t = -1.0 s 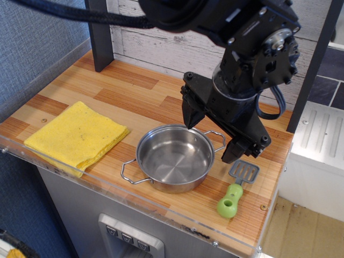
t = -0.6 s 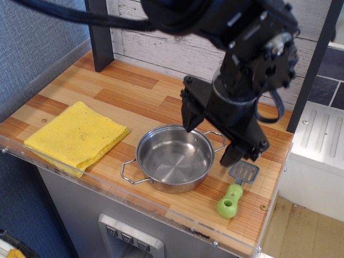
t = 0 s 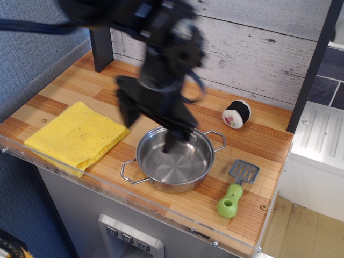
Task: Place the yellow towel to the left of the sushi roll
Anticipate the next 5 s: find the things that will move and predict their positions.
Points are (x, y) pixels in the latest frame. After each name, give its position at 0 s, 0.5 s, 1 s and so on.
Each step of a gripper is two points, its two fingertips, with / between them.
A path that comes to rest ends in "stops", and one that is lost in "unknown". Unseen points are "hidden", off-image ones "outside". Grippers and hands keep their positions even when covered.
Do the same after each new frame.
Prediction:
yellow towel: (77, 138) (77, 138) (77, 138) (77, 138) (77, 138) (82, 132) (103, 111) (126, 88) (136, 82) (151, 92) (154, 94)
black robot gripper: (128, 127)/(166, 152) (65, 138)/(107, 152) (27, 148)/(72, 153) (30, 148)/(73, 152) (47, 142)/(87, 146) (55, 138)/(93, 142) (78, 117)/(113, 121) (104, 92)/(136, 96) (116, 85)/(148, 89) (128, 86)/(162, 91) (126, 75)/(163, 80)

